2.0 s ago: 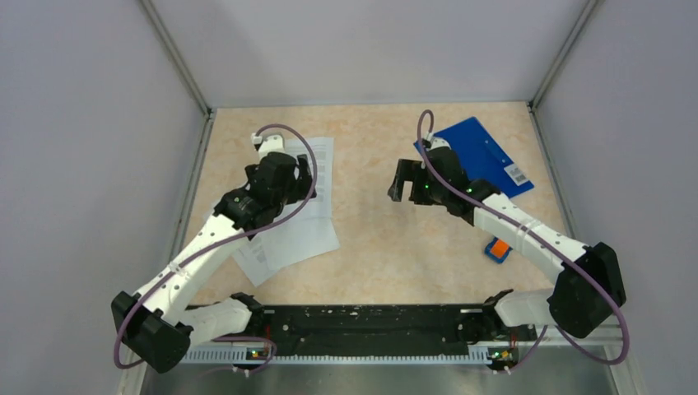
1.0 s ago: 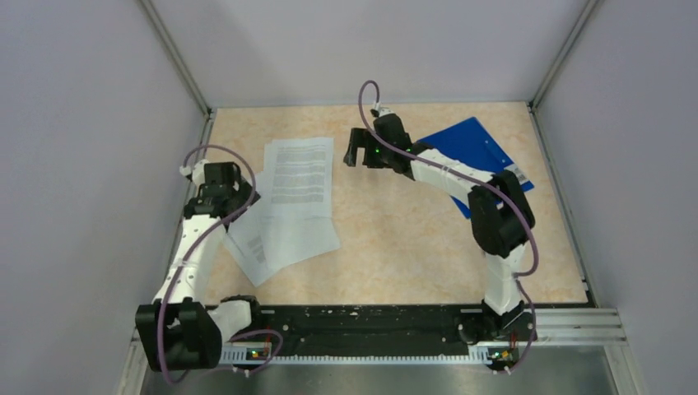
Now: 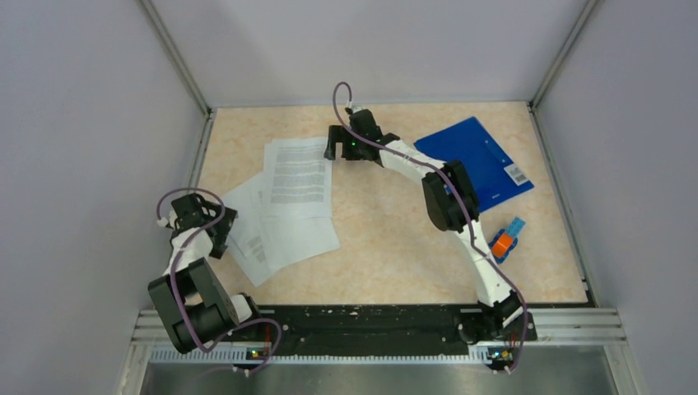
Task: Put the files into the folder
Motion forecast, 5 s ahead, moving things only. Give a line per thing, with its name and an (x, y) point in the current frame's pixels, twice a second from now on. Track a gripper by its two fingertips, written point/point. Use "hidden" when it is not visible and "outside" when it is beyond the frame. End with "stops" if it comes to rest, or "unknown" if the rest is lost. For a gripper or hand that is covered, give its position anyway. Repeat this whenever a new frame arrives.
white printed paper sheets: (286, 210) (286, 210) (287, 208) (295, 202) (302, 202) (308, 208) (310, 210) (313, 209) (323, 208) (332, 207) (332, 207)
robot's left gripper: (226, 246)/(235, 218) (219, 249)/(230, 221) (227, 237)/(243, 212) (241, 219)/(260, 198) (245, 209)/(265, 189) (261, 207)/(283, 189) (261, 210)/(284, 193) (260, 208)/(284, 192) (275, 204)/(298, 190) (290, 206)/(314, 194) (278, 195)/(303, 183)
robot's right gripper: (325, 157)/(348, 157) (322, 155)/(345, 154) (321, 157)/(344, 155) (319, 155)/(342, 153) (299, 171)/(322, 162) (302, 182)/(324, 171) (327, 169)/(353, 164) (331, 195)/(358, 192) (325, 198)/(350, 197) (337, 192)/(362, 193) (356, 204)/(382, 203)

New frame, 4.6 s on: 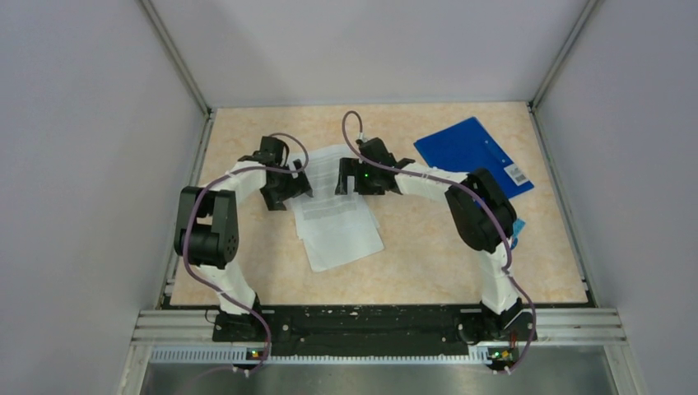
robot's left gripper: (286, 208)/(311, 196) (279, 172)/(303, 160) (297, 145)/(316, 130) (300, 149)/(319, 134) (304, 159)/(325, 145) (302, 170)/(325, 157) (291, 154)/(315, 140) (278, 208)/(300, 190) (283, 217)/(304, 199) (288, 205)/(309, 187) (283, 202)/(305, 185)
robot's right gripper: (338, 192)/(363, 192) (366, 214)/(394, 211) (372, 267)/(398, 260) (360, 262)/(379, 257) (353, 248)/(372, 243) (352, 237)/(370, 233) (354, 254)/(381, 245) (350, 191)/(374, 186) (343, 186)/(366, 181) (336, 191)/(360, 185) (333, 191)/(358, 187)

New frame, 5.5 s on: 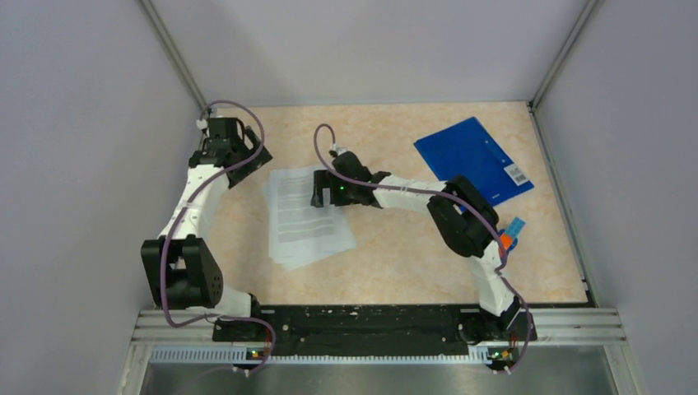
white printed paper sheets: (308, 217) (261, 231) stops
blue folder: (472, 167) (472, 167) (472, 167) (472, 167) (472, 167) (448, 174) (398, 187) (381, 192) stops
robot's left gripper: (243, 178)/(267, 160) (252, 172)/(276, 155) (310, 191)/(334, 179) (319, 209)/(343, 200) (319, 209)/(343, 200) (316, 207)/(341, 197) (315, 208)/(339, 194) (313, 208)/(336, 193) (304, 206)/(327, 190) stops
robot's right gripper: (312, 205)/(337, 202) (289, 219)/(315, 216) (417, 123)/(443, 130) (485, 127)/(508, 142) (484, 133)/(507, 147) (467, 146)/(491, 158) (407, 181)/(433, 189) (389, 215)/(419, 211) (395, 253)/(413, 236) (400, 242)/(410, 229) (398, 240)/(404, 229)

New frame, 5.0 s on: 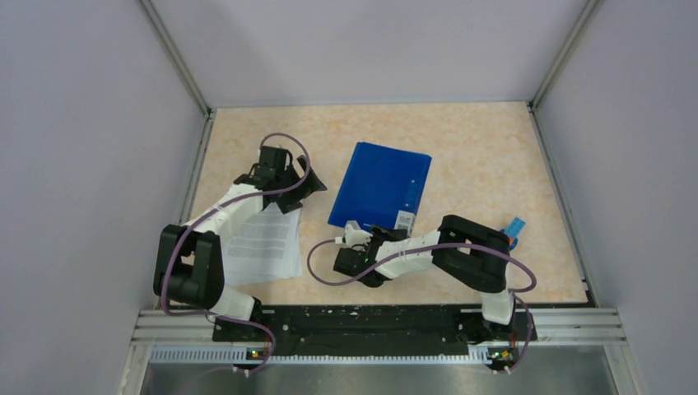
blue folder: (381, 192) (381, 190) (381, 188) (381, 183) (382, 179) (381, 174) (382, 173) (383, 176) (383, 180) (378, 186) (370, 195)
robot's left gripper: (302, 205)/(325, 188) (301, 204)/(323, 187) (300, 203)/(321, 186) (299, 204)/(320, 186) (300, 206)/(321, 188) (303, 205)/(323, 187) (317, 202)/(333, 182) (336, 186)/(349, 167) (359, 172)/(360, 171) (353, 175)/(353, 175) (356, 188)/(356, 188)
robot's right gripper: (398, 240)/(404, 229) (400, 236)/(405, 227) (398, 233)/(403, 224) (401, 228)/(406, 220) (401, 221)/(403, 219) (402, 216)/(402, 216) (402, 215)/(402, 215) (405, 219)/(405, 219) (407, 222)/(410, 220) (375, 224)/(407, 210) (381, 142)/(413, 146)

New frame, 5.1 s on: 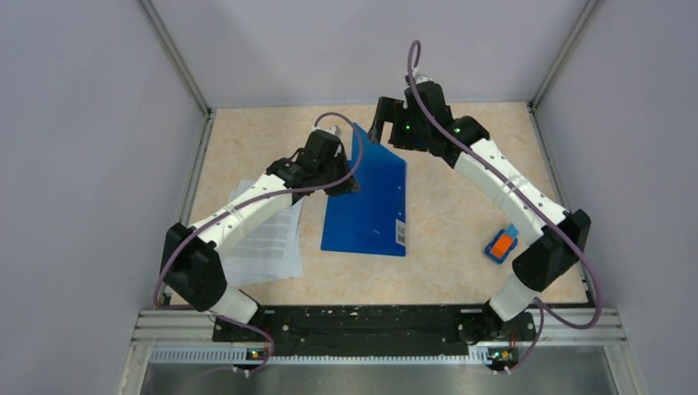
blue folder: (368, 197) (368, 199) (368, 201) (368, 203) (371, 206) (374, 207) (396, 182) (406, 175) (413, 169) (419, 166) (423, 162)
robot's left gripper: (358, 188)/(358, 188) (364, 188)/(364, 188) (369, 188)/(370, 188) (372, 187)/(373, 187) (362, 178)/(380, 176) (310, 164)/(330, 157) (309, 162)/(328, 156) (316, 162)/(332, 160) (322, 175)/(336, 173) (340, 181)/(347, 178) (356, 187)/(360, 183)
robot's right gripper: (369, 136)/(401, 140) (352, 137)/(377, 141) (355, 156)/(375, 157) (365, 160)/(376, 159) (378, 160)/(378, 160) (410, 157)/(410, 157) (432, 136)/(432, 136) (443, 117)/(443, 117) (451, 107)/(451, 106) (454, 103)/(454, 103) (461, 94)/(461, 94)

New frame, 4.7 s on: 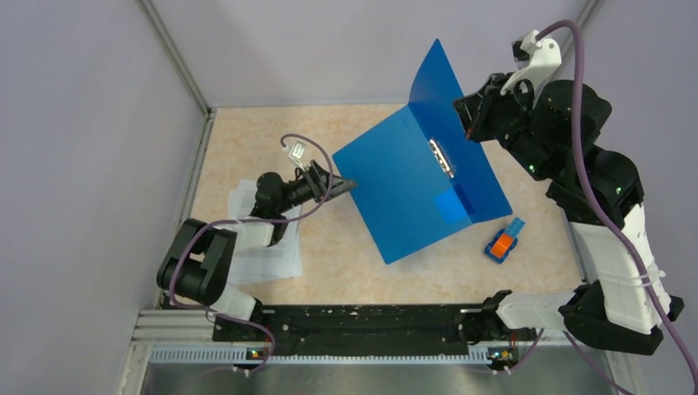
blue folder: (423, 164) (423, 161) (389, 170) (373, 197) (367, 216) (366, 216) (365, 217) (362, 218) stops
robot's left gripper: (351, 185)/(356, 182) (360, 187)/(362, 185) (345, 169)/(345, 169) (314, 200)/(314, 200) (303, 192)/(308, 191) (277, 169)/(303, 165) (304, 152)/(325, 144) (306, 188)/(322, 178) (305, 209)/(318, 203) (308, 221)/(318, 217) (307, 220)/(317, 217)
robot's right gripper: (456, 100)/(456, 100) (465, 93)/(465, 93) (440, 141)/(440, 141) (428, 171)/(453, 172) (389, 198)/(408, 196) (363, 210)/(383, 206) (354, 228)/(381, 219) (354, 226)/(378, 221) (362, 225)/(375, 223) (363, 224)/(370, 223) (359, 222)/(363, 221)

